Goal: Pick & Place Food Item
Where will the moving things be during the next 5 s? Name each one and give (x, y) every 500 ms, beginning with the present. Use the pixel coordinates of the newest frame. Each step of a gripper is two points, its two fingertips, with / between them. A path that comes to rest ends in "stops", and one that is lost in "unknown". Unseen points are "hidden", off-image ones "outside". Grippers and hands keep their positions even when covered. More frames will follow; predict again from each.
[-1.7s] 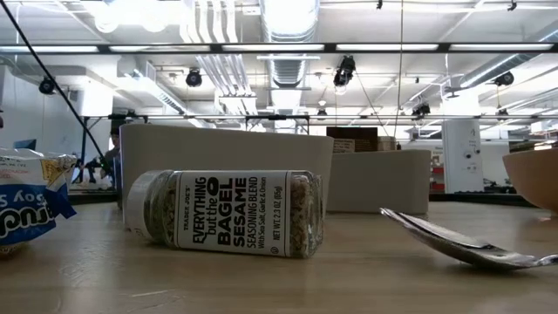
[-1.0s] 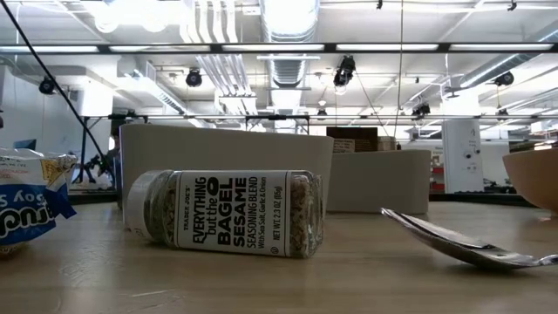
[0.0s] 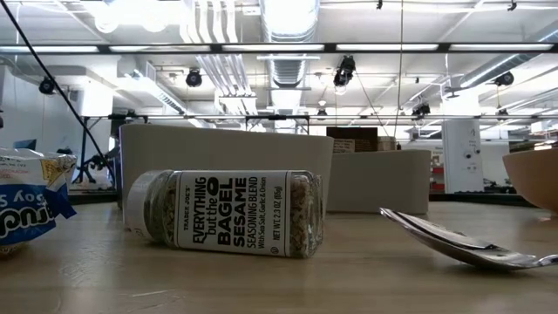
small spice jar: hidden hidden hidden hidden hidden hidden (344, 36) (385, 60) (411, 106) (409, 134) hidden
robot's right gripper: outside outside outside outside outside outside (323, 12)/(334, 21) (379, 46)/(389, 53) (409, 100)/(418, 103) (405, 127)/(413, 129) (406, 146)/(412, 146)

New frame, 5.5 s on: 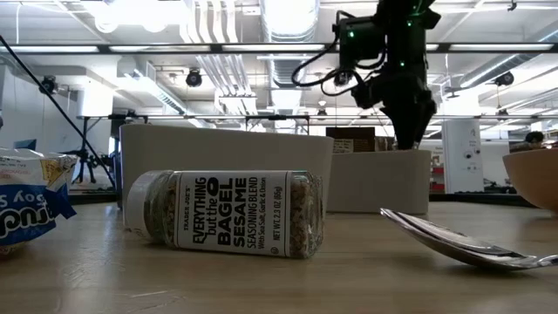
robot's left gripper: outside outside outside outside outside outside outside (103, 63)/outside (59, 131)/(68, 65) (34, 181)/(57, 128) (12, 216)/(26, 159)
robot's right gripper: (405, 155)/(410, 156) (406, 170)/(411, 171) (404, 171)/(409, 173) (405, 170)/(410, 173) (408, 162)/(413, 165) (410, 117)/(416, 124) (382, 69)/(387, 82) (389, 56)/(392, 68) (394, 54)/(395, 66) stops

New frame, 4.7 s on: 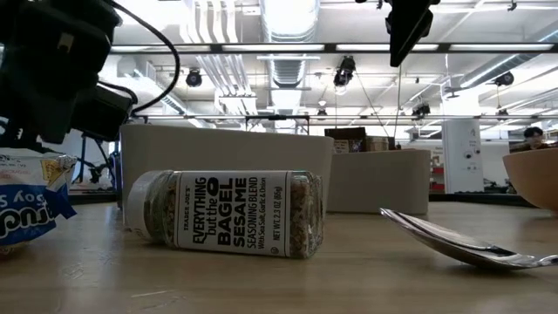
blue and white snack bag: (26, 201) (26, 201) (29, 204) (27, 190) (20, 161) (26, 96) (31, 51) (120, 44) (173, 78) (185, 84) (190, 96)
robot's left gripper: (27, 196)/(50, 143) (11, 228)/(21, 170) (17, 226)/(18, 182) (16, 206)/(16, 203) (8, 137)/(9, 136) (21, 60)/(21, 60) (21, 16)/(21, 16) (128, 10)/(128, 10) (168, 47)/(168, 47) (179, 51)/(179, 51) (191, 50)/(191, 50)
robot's right gripper: (394, 54)/(395, 66) (394, 54)/(395, 67) (394, 55)/(395, 67) (394, 55)/(395, 67) (395, 55)/(395, 67) (393, 55)/(394, 67) (391, 54)/(392, 67) (390, 54)/(391, 66) (385, 52)/(387, 65) stops

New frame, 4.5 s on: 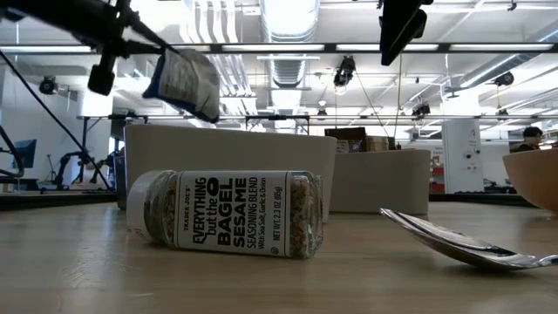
blue and white snack bag: (185, 84) (190, 96) (195, 109) (200, 121) (202, 136) (203, 150) hidden hidden hidden hidden hidden
robot's left gripper: (179, 51)/(179, 51) (191, 50)/(191, 50) (194, 79)/(194, 79) (195, 88)/(195, 88) (206, 102)/(207, 102) (205, 118)/(205, 118) (199, 132)/(199, 132) (190, 145)/(190, 145) (187, 150)/(194, 144) (196, 101)/(213, 81) (172, 82)/(187, 64)
robot's right gripper: (383, 52)/(385, 65) (383, 51)/(384, 65) (380, 50)/(382, 64) (380, 50)/(381, 64) (380, 50)/(381, 64) (377, 49)/(378, 63) (376, 49)/(377, 62) (376, 48)/(377, 62) (376, 48)/(377, 62) (374, 48)/(375, 62) (334, 26)/(341, 42)

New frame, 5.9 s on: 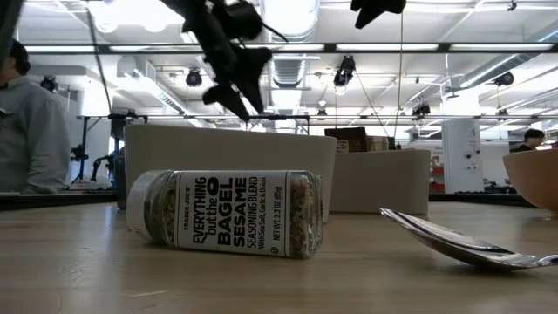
robot's left gripper: (247, 120)/(260, 112) (251, 166)/(264, 162) (251, 181)/(267, 176) (251, 191)/(262, 187) (242, 200)/(253, 198) (246, 201)/(250, 200) (244, 187)/(244, 187) (239, 155)/(239, 155) (241, 178)/(245, 177) (240, 194)/(251, 193) (241, 203)/(245, 202)
robot's right gripper: (353, 11)/(358, 28) outside/(372, 6) outside/(374, 2) outside outside outside outside outside outside outside outside

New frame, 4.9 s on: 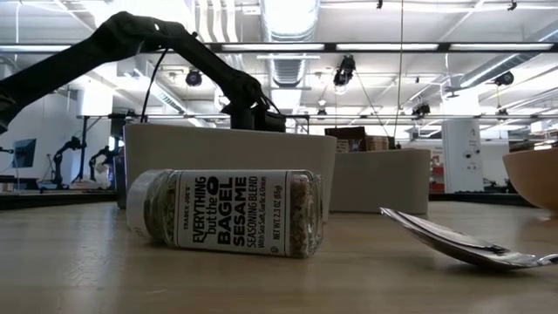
metal spoon: hidden hidden hidden hidden (206, 46) (203, 71) (217, 102) hidden hidden hidden hidden
white plastic bin: (229, 176) (229, 176) (229, 176) (229, 176) (229, 176) (229, 176) (229, 176) (229, 177) (221, 177) (206, 177) (202, 177)
robot's left gripper: (240, 203)/(249, 201) (241, 202)/(241, 202) (246, 183)/(246, 183) (238, 145)/(238, 145) (230, 74)/(230, 74) (216, 62)/(216, 61) (216, 105)/(216, 105) (205, 140)/(205, 140) (205, 163)/(205, 163) (189, 198)/(189, 198) (191, 199)/(190, 199)

